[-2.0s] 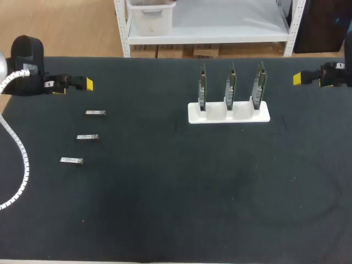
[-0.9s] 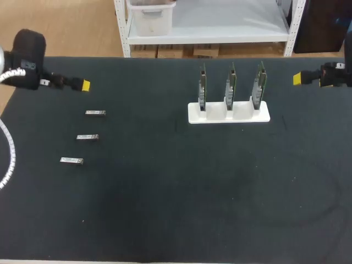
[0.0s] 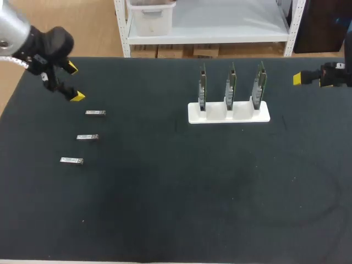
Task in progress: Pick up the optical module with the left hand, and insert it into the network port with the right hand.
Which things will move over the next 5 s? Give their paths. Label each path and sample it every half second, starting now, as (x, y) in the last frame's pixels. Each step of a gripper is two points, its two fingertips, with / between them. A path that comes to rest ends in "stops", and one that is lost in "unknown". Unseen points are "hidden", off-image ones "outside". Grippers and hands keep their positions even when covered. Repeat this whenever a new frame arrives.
silver optical module: (96, 113) (96, 113) (96, 113) (96, 113) (96, 113) (96, 113) (96, 113) (97, 108) (100, 90) (109, 71) (124, 60)
robot's left gripper: (74, 73)/(80, 97) (84, 85)/(84, 109) (84, 96)/(82, 119) (87, 102)/(83, 125) (90, 105)/(86, 128) (89, 107)/(86, 128) (90, 111)/(88, 122) (88, 114)/(88, 117) (93, 93)/(94, 96) (99, 74)/(100, 76) (110, 59)/(111, 62)

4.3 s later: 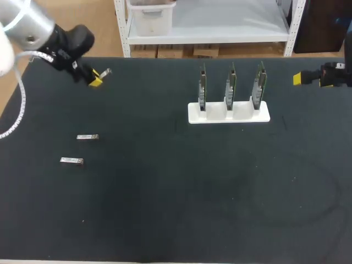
silver optical module: (103, 75) (118, 64) (132, 54) (150, 46) (175, 46) (194, 45) (205, 50) (207, 54) (205, 56) stops
robot's left gripper: (97, 81)/(98, 84) (104, 63)/(105, 66) (121, 56)/(122, 60) (147, 54)/(148, 57) (172, 53)/(172, 56) (196, 54)/(196, 56) (205, 56)/(205, 59) (207, 63)/(207, 65) (203, 66)/(204, 68) stops

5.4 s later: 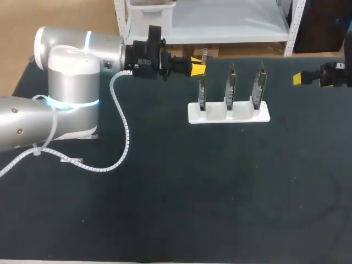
robot's right gripper: (296, 83)/(320, 84) (289, 77)/(313, 74) (277, 65)/(296, 51) (257, 64)/(267, 45) (246, 64)/(248, 46) (235, 64)/(235, 47) (229, 68)/(229, 49) (219, 65)/(219, 47) (210, 65)/(210, 48) (206, 64)/(205, 47) (203, 65)/(202, 49)

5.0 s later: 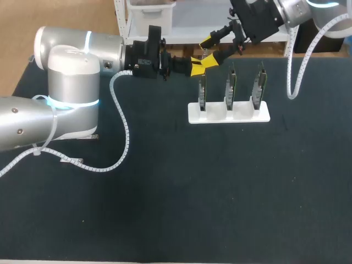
robot's left gripper: (203, 67)/(204, 69) (203, 67)/(204, 69) (204, 67)/(204, 69) (203, 63)/(205, 73) (195, 60)/(198, 78) (188, 64)/(190, 84) (189, 69)/(190, 89) (189, 72)/(189, 92) (191, 75)/(191, 94) (192, 77)/(192, 97) (193, 77)/(192, 96)
robot's right gripper: (203, 65)/(202, 49) (202, 62)/(201, 53) (203, 59)/(203, 56) (205, 60)/(205, 57) (206, 60)/(205, 58) (207, 60)/(207, 57) stops

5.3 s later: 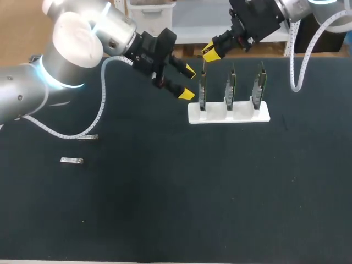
silver optical module: (205, 61) (204, 62) (203, 62) (202, 63) (203, 62) (204, 62) (203, 64) (203, 67) (203, 73) stops
robot's right gripper: (205, 58)/(205, 55) (204, 60)/(203, 57) (203, 60)/(202, 57) (201, 61)/(201, 58) (203, 59)/(202, 56) (204, 60)/(204, 56) (203, 62)/(202, 59) (203, 64)/(202, 61) (201, 64)/(200, 54) (203, 64)/(203, 56) (202, 64)/(202, 64)

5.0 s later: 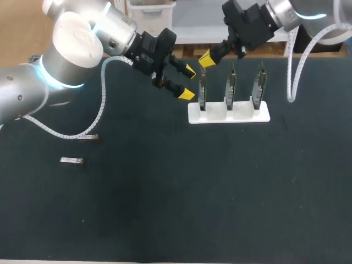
robot's left gripper: (193, 77)/(192, 96) (193, 77)/(192, 96) (193, 77)/(192, 96) (193, 77)/(192, 96) (193, 77)/(192, 96) (193, 77)/(192, 96) (193, 77)/(192, 96) (192, 76)/(190, 97) (163, 74)/(157, 98) (116, 95)/(112, 120) (92, 115)/(87, 144)
robot's right gripper: (202, 64)/(202, 64) (202, 67)/(202, 66) (202, 66)/(202, 66) (216, 55)/(216, 55) (241, 54)/(241, 54) (246, 61)/(246, 61) (244, 61)/(244, 61) (245, 67)/(242, 56) (246, 71)/(241, 54) stops

